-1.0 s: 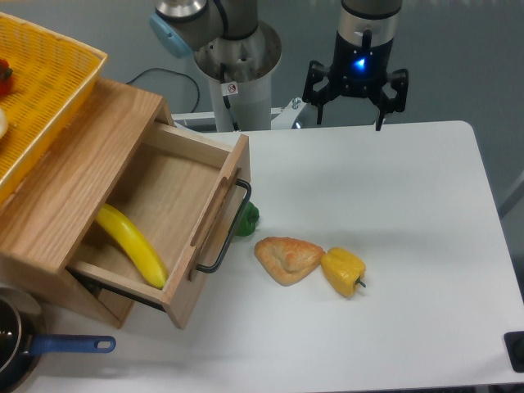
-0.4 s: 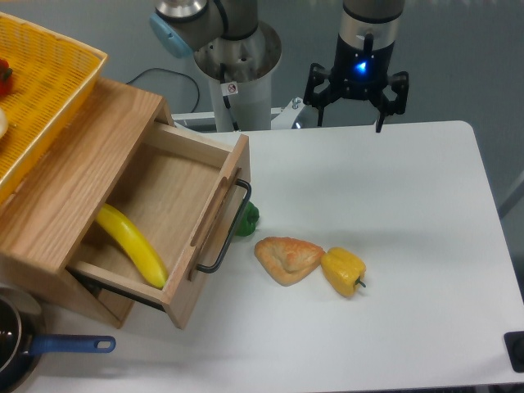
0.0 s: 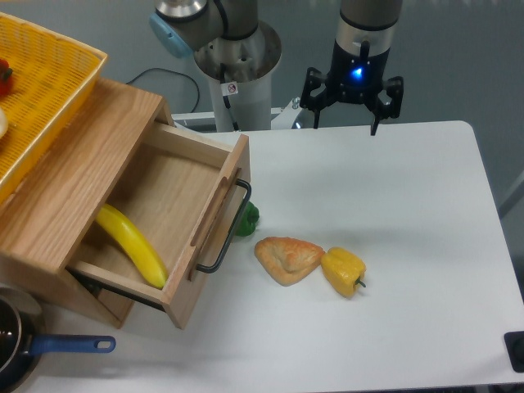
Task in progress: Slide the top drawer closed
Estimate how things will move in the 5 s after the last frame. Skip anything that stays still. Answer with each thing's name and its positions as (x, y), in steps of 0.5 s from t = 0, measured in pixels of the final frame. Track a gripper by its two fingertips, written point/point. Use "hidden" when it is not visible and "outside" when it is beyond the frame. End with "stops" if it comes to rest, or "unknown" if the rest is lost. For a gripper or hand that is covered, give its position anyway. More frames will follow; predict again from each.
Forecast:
wooden top drawer with black handle: (164, 221) (164, 221) (164, 221) (164, 221) (164, 221) (164, 221) (164, 221) (162, 220) (160, 220) (156, 218) (148, 216)
gripper: (370, 132)/(318, 126) (373, 137)/(321, 136) (379, 144)/(327, 144) (376, 160)/(337, 162) (348, 175)/(345, 175) (323, 201)/(323, 201) (307, 208)/(304, 208) (287, 217)/(281, 217) (275, 221)/(269, 221) (275, 221)/(262, 221) (268, 221)/(255, 221)

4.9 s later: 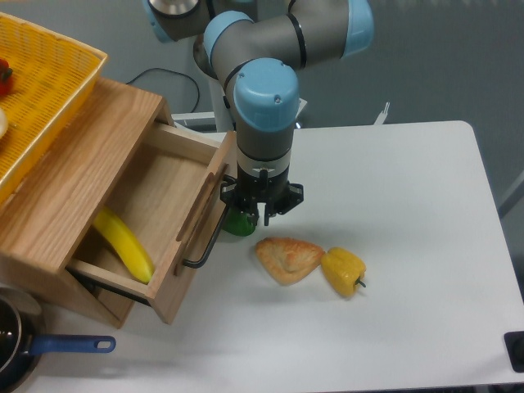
wooden top drawer with black handle: (149, 216) (139, 212) (123, 206) (107, 201) (97, 197) (88, 194) (81, 191) (76, 190) stops
gripper: (269, 221)/(256, 221) (258, 222)/(244, 222) (239, 222)/(225, 221) (223, 222)/(209, 221) (212, 220)/(197, 219) (203, 219)/(189, 218) (195, 218)/(179, 217) (193, 217)/(177, 216) (198, 219)/(180, 218) (282, 217)/(255, 217) (363, 192)/(321, 194)

